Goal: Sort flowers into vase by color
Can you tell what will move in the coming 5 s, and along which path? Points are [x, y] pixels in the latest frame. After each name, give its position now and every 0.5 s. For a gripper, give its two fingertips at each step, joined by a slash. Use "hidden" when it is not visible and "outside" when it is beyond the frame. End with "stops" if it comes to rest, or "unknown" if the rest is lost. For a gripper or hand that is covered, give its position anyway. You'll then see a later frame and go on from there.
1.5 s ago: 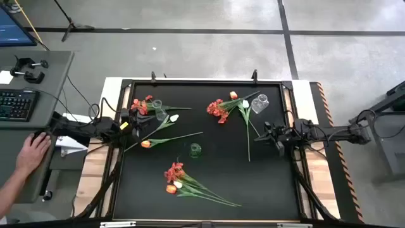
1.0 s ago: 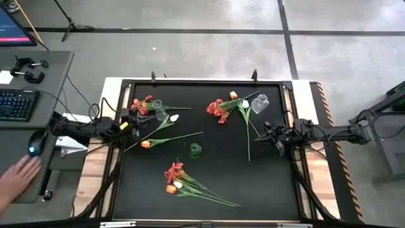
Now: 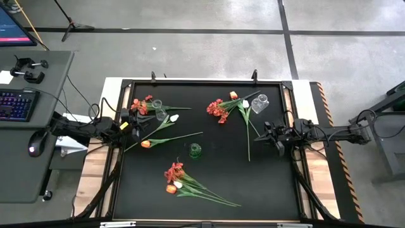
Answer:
white tulip: [247, 124] [247, 124] [247, 124] [247, 124] [247, 124] [247, 124] [249, 124] [249, 124] [247, 119] [245, 115] [243, 111]
right gripper: [254, 141]/[254, 139] [254, 141]/[254, 139] [254, 141]/[254, 139] [267, 124]/[267, 122] [254, 120]/[254, 117] [240, 124]/[242, 115] [242, 121]/[251, 117] [247, 119]/[250, 118] [246, 118]/[249, 116] [246, 116]/[247, 114] [246, 115]/[246, 113]

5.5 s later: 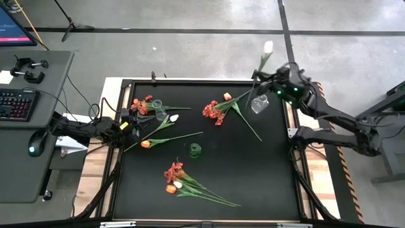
white tulip: [261, 68] [277, 63] [275, 72] [270, 80] [268, 77] stops
right gripper: [256, 76]/[257, 73] [272, 72]/[272, 70] [270, 79]/[271, 77] [266, 89]/[267, 85] [268, 99]/[268, 85] [260, 124]/[261, 111] [241, 161]/[239, 150] [217, 190]/[216, 181] [207, 195]/[208, 186] [204, 197]/[206, 189] [204, 197]/[206, 191]

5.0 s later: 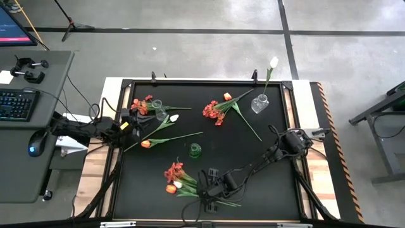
white tulip: [200, 193] [201, 193] [201, 190] [205, 174] [231, 138] [264, 86] [275, 68] [270, 67] [267, 71] [265, 75] [263, 78]
right gripper: [204, 197]/[206, 191] [205, 195]/[206, 193] [205, 192]/[205, 190] [210, 176]/[210, 174] [235, 144]/[236, 142] [261, 96]/[262, 94] [272, 75]/[273, 73] [267, 74]/[269, 72] [262, 82]/[265, 79] [256, 91]/[261, 86] [247, 117]/[250, 111]

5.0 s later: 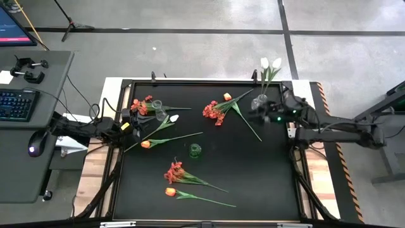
white tulip: [157, 130] [157, 130] [157, 130] [157, 130] [157, 130] [157, 130] [161, 125] [185, 105] [219, 90] [240, 85] [258, 82]
left gripper: [156, 117]/[156, 118] [151, 114]/[151, 116] [152, 124]/[151, 127] [155, 125]/[157, 132] [155, 125]/[159, 133] [156, 127]/[159, 130] [161, 124]/[162, 126] [184, 109]/[184, 111] [223, 91]/[224, 93] [242, 86]/[243, 88] [259, 82]/[260, 84]
right gripper: [247, 117]/[250, 111] [233, 128]/[233, 125] [222, 130]/[223, 126] [223, 139]/[223, 134] [224, 142]/[224, 137] [224, 142]/[224, 137] [227, 137]/[227, 132] [245, 112]/[245, 105] [264, 90]/[268, 83] [264, 88]/[267, 80] [263, 87]/[266, 79]

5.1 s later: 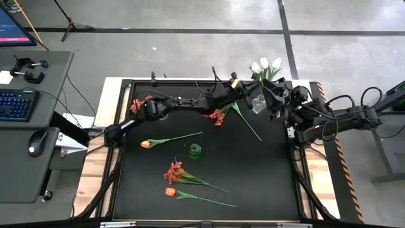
white tulip: [259, 84] [258, 85] [257, 94] [257, 90] [257, 89] stops
left gripper: [260, 83]/[261, 85] [260, 86]/[261, 89] [257, 89]/[259, 98] [231, 90]/[228, 101] [213, 88]/[212, 97] [198, 76]/[198, 84] [185, 70]/[184, 77] [183, 80]/[181, 87] [181, 83]/[178, 91] [172, 78]/[170, 86] [167, 78]/[164, 86]
right gripper: [261, 87]/[265, 79] [260, 87]/[263, 80] [260, 88]/[263, 80] [258, 89]/[261, 81] [245, 118]/[247, 110] [232, 132]/[237, 122] [224, 130]/[233, 121] [225, 115]/[233, 108] [228, 108]/[235, 102] [230, 103]/[233, 100] [227, 103]/[229, 101]

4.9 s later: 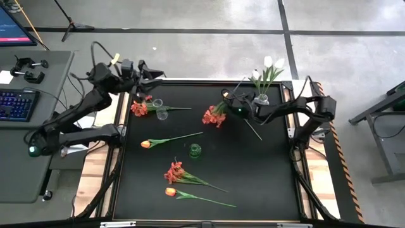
red flower bunch: [220, 108] [225, 128] [230, 148] [235, 168] [233, 174] [232, 173] [232, 173] [231, 172] [232, 172] [221, 167] [211, 162]
left gripper: [164, 72]/[162, 81] [177, 99]/[174, 107] [190, 125]/[186, 133] [204, 152]/[198, 158] [223, 155]/[215, 162] [225, 156]/[218, 162] [223, 158]/[220, 160] [221, 158]/[220, 160] [220, 158]/[218, 160] [209, 157]/[208, 159] [200, 154]/[199, 156]
right gripper: [227, 99]/[229, 98] [227, 118]/[228, 117] [226, 137]/[227, 136] [225, 156]/[227, 155] [225, 163]/[227, 161] [225, 163]/[227, 161] [225, 163]/[227, 161] [223, 163]/[228, 160] [222, 163]/[230, 158] [231, 157]/[234, 153] [237, 153]/[234, 149]

